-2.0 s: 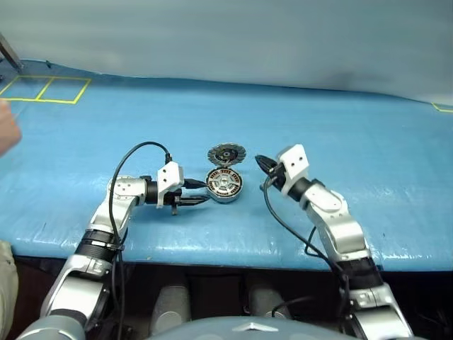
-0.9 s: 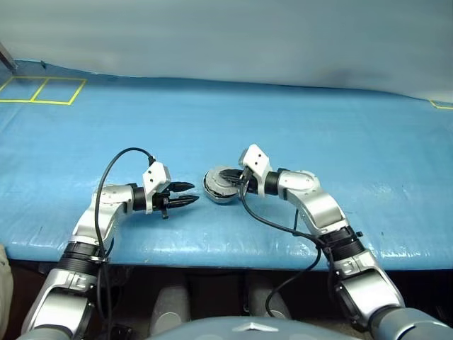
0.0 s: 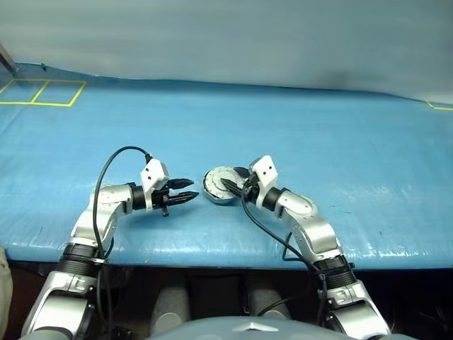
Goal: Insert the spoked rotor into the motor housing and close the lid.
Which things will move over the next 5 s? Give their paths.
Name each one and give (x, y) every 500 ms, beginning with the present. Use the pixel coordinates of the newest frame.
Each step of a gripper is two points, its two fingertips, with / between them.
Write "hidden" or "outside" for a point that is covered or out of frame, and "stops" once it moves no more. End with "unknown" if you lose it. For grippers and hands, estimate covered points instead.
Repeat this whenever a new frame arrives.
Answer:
left gripper: (200, 193)/(195, 182) (200, 191)/(195, 181) (197, 191)/(191, 181) (194, 194)/(188, 183) (194, 191)/(189, 182) (198, 171)/(196, 169) (205, 178)/(203, 176) (207, 180)/(205, 178) (209, 183)/(207, 181) (208, 184)/(206, 183) (205, 185)/(203, 184)
right gripper: (220, 178)/(233, 168) (213, 186)/(229, 170) (210, 185)/(226, 170) (205, 184)/(222, 170) (204, 183)/(221, 169) (205, 183)/(223, 169) (207, 183)/(224, 169) (212, 176)/(235, 162) (229, 180)/(237, 181) (229, 178)/(232, 186) (226, 179)/(229, 187)

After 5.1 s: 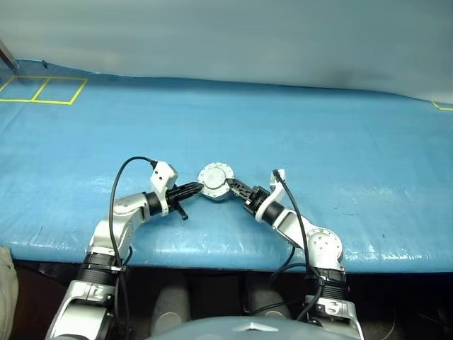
round metal motor housing with hinged lid: (216, 181) (217, 180) (221, 161) (224, 142) (216, 139) (208, 144) (206, 151) (175, 156) (140, 146) (138, 139) (147, 142)
left gripper: (204, 186)/(202, 184) (206, 182)/(204, 181) (207, 166)/(207, 169) (209, 149)/(210, 156) (210, 134)/(212, 146) (210, 126)/(211, 139) (208, 135)/(208, 147) (177, 142)/(178, 153) (137, 131)/(142, 143) (136, 124)/(141, 137) (148, 122)/(148, 137)
right gripper: (226, 179)/(229, 187) (227, 177)/(231, 186) (233, 159)/(235, 169) (238, 142)/(240, 152) (231, 139)/(233, 149) (223, 143)/(227, 153) (227, 144)/(230, 154) (228, 153)/(235, 157) (222, 166)/(239, 163) stops

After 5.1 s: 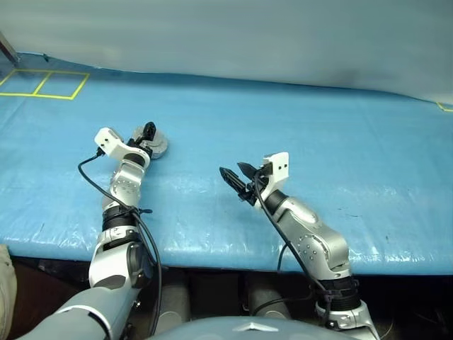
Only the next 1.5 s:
round metal motor housing with hinged lid: (149, 142) (143, 147) hidden (142, 148)
left gripper: (151, 122)/(149, 137) (118, 119)/(120, 145) (197, 127)/(170, 110) (231, 198)/(219, 169)
right gripper: (219, 167)/(237, 163) (219, 166)/(238, 161) (243, 171)/(263, 159) (258, 183)/(278, 168)

